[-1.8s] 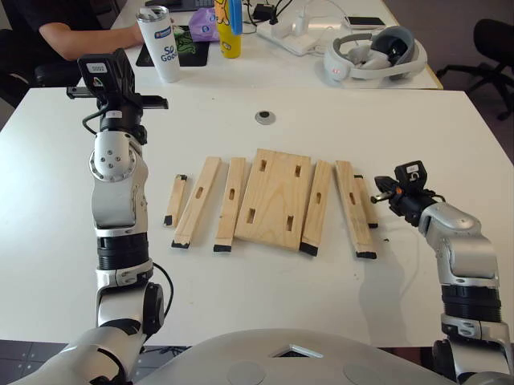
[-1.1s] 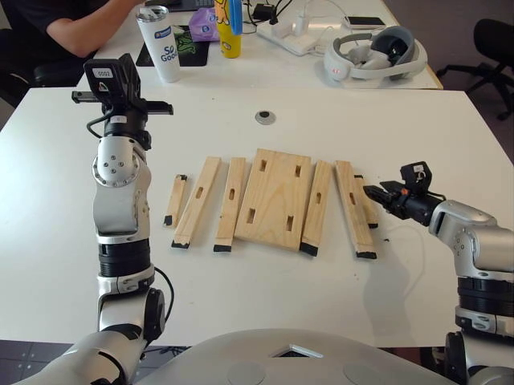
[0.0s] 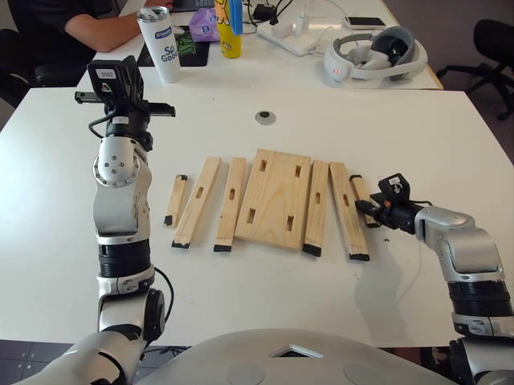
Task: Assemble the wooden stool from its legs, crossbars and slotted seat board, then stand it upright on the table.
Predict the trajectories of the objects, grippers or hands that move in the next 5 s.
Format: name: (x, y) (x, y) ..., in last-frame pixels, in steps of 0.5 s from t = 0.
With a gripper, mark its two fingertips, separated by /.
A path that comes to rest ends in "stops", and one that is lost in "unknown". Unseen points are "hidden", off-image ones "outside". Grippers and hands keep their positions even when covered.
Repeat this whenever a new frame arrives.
short wooden crossbar: (365, 201) (379, 149) (316, 114) (287, 114) (284, 121) (275, 115) (248, 138) (221, 164) (218, 171) (218, 172) (222, 175)
left gripper: (128, 58)/(133, 56) (161, 70)/(169, 70) (230, 55)/(241, 54) (266, 67)/(272, 76) (268, 77)/(275, 88) (256, 73)/(264, 80) (229, 106)/(238, 110) (205, 141)/(214, 144) (202, 147)/(210, 152) (203, 148)/(211, 153) (210, 150)/(217, 157)
right gripper: (355, 202)/(370, 196) (370, 153)/(386, 148) (310, 121)/(324, 113) (281, 122)/(296, 111) (276, 127)/(290, 116) (275, 131)/(290, 118) (296, 143)/(310, 133) (315, 155)/(331, 148) (313, 156)/(328, 148) (310, 157)/(325, 149) (297, 159)/(312, 148)

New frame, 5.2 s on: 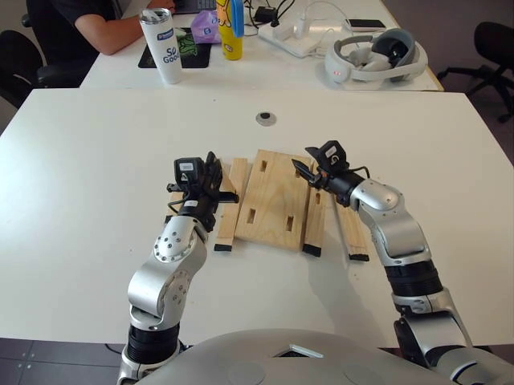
left gripper: (211, 152)/(218, 160) (219, 150)/(225, 157) (227, 156)/(232, 164) (221, 173)/(233, 180) (222, 115)/(242, 125) (225, 95)/(241, 103) (226, 89)/(237, 92) (229, 91)/(236, 90) (235, 109)/(242, 108) (236, 92)/(243, 92) (227, 117)/(235, 118)
right gripper: (292, 160)/(305, 148) (283, 165)/(296, 153) (283, 166)/(296, 155) (283, 166)/(296, 155) (288, 167)/(302, 156) (287, 164)/(301, 154) (285, 160)/(299, 150) (283, 157)/(296, 148) (279, 158)/(292, 148) (277, 158)/(291, 147) (282, 154)/(296, 145)

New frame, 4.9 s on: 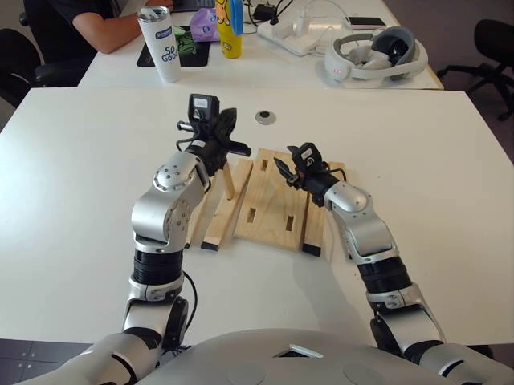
short wooden crossbar: (226, 176) (228, 177) (230, 178) (229, 175) (228, 172) (227, 168) (237, 46) (255, 6) (277, 3) (286, 8) (286, 18)
wooden stool leg: (227, 205) (227, 205) (227, 205) (229, 201) (230, 198) (231, 195) (239, 99) (277, 46) (288, 45) (298, 52) (306, 66)
left gripper: (230, 109)/(236, 108) (216, 149)/(230, 155) (202, 189)/(224, 202) (207, 195)/(226, 206) (211, 201)/(229, 210) (215, 207)/(231, 214) (215, 111)/(237, 120) (222, 70)/(241, 79) (238, 69)/(254, 73) (245, 77)/(259, 80) (247, 91)/(260, 96)
right gripper: (274, 157)/(287, 147) (315, 143)/(332, 136) (356, 128)/(377, 124) (346, 128)/(366, 123) (336, 127)/(356, 121) (326, 126)/(345, 120) (327, 111)/(345, 108) (317, 79)/(331, 74) (322, 54)/(343, 33) (325, 46)/(348, 21) (326, 48)/(348, 29)

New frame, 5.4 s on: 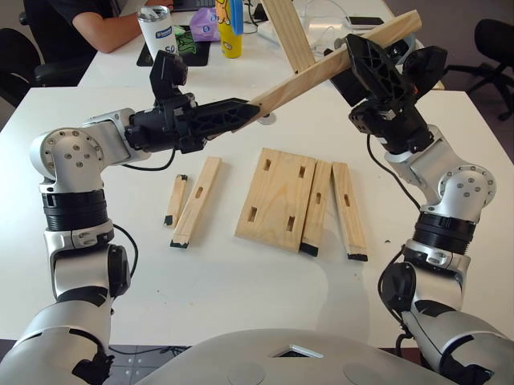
short wooden crossbar: (286, 26) (286, 30) (295, 75) (300, 131) (302, 157) (296, 162) (285, 170) (277, 172) (275, 150) (275, 151) (275, 154)
wooden stool leg: (313, 76) (313, 83) (332, 115) (343, 157) (345, 176) (341, 177) (334, 178) (327, 176) (323, 152) stops
slotted wooden seat board: (277, 199) (277, 199) (277, 199) (277, 199) (277, 199) (276, 197) (275, 193) (275, 187) (273, 168) stops
left gripper: (249, 102)/(261, 108) (249, 106)/(260, 114) (218, 125)/(231, 136) (213, 154)/(228, 170) (217, 166)/(233, 182) (217, 164)/(232, 179) (216, 163)/(232, 178) (213, 168)/(229, 182) (233, 192)/(251, 209) (247, 188)/(269, 201) (256, 186)/(276, 196)
right gripper: (326, 51)/(348, 35) (326, 55)/(339, 46) (342, 97)/(342, 90) (344, 145)/(343, 136) (340, 167)/(343, 156) (333, 173)/(337, 159) (323, 183)/(326, 163) (313, 187)/(316, 164) (310, 162)/(313, 140) stops

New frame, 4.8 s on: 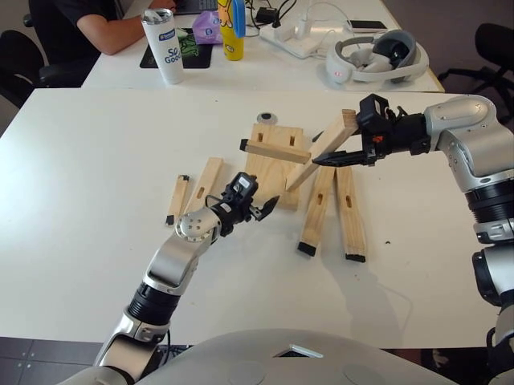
left gripper: (256, 185)/(279, 197) (256, 188)/(271, 195) (260, 190)/(268, 193) (259, 190)/(266, 193) (258, 189)/(265, 193) (257, 189)/(265, 193) (256, 190)/(264, 194) (256, 190)/(263, 194) (256, 191)/(263, 195) (250, 197)/(256, 200) (260, 197)/(267, 200)
right gripper: (312, 161)/(312, 140) (311, 167)/(312, 146) (302, 169)/(315, 151) (354, 110)/(364, 95) (354, 27)/(361, 19) (323, 26)/(328, 21) (307, 59)/(311, 54) (316, 84)/(320, 79) (361, 160)/(363, 155) (324, 200)/(328, 196) (320, 211)/(330, 208)

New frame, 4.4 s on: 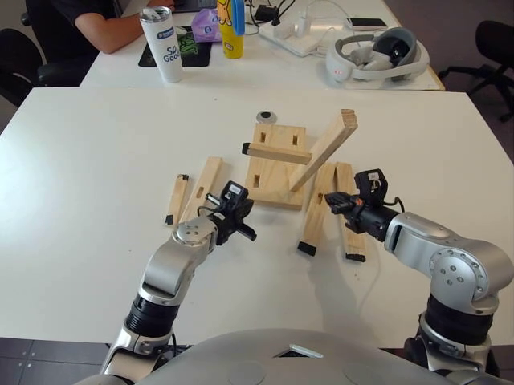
wooden stool leg: (316, 208) (318, 208) (321, 208) (323, 209) (323, 209) (341, 167) (396, 29) (356, 25) (318, 59) (284, 81) (267, 93)
left gripper: (247, 197)/(254, 201) (258, 197)/(265, 200) (269, 197)/(276, 200) (276, 195)/(284, 198) (276, 196)/(284, 199) (275, 193)/(282, 197) (275, 62)/(288, 70) (232, 0)/(249, 0) (228, 5)/(246, 7) (246, 17)/(261, 24) (258, 39)/(267, 49)
right gripper: (324, 198)/(328, 194) (320, 209)/(330, 206) (316, 220)/(332, 217) (316, 221)/(334, 218) (311, 225)/(330, 224) (330, 184)/(349, 183) outside (357, 39)/(373, 29) (323, 111)/(340, 86) (314, 153)/(324, 123) (314, 174)/(320, 141)

